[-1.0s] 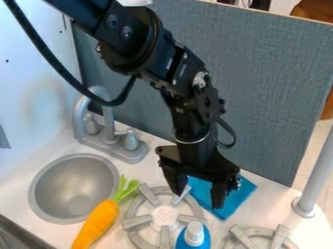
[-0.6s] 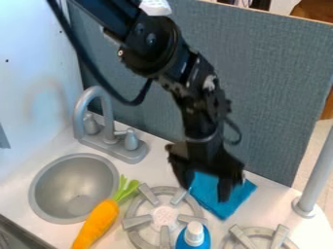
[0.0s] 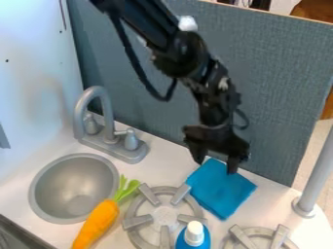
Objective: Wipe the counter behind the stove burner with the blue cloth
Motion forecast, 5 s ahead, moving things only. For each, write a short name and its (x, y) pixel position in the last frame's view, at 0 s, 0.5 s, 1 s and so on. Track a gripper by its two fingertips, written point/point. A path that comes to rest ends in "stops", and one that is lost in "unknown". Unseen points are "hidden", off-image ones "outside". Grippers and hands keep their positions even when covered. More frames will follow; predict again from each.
blue cloth: (220, 188) (220, 188) (220, 188) (220, 188) (220, 188) (217, 182) (213, 174) (186, 164) (185, 164) (204, 174) (231, 188)
black robot gripper: (199, 163)/(231, 174) (204, 176)/(234, 189) (196, 178)/(224, 191) (185, 178)/(212, 188) (174, 177)/(200, 186) (172, 173)/(198, 182) (170, 164)/(196, 172) (144, 158)/(169, 163) (143, 159)/(167, 164) (161, 169)/(186, 174) (186, 179)/(212, 187)

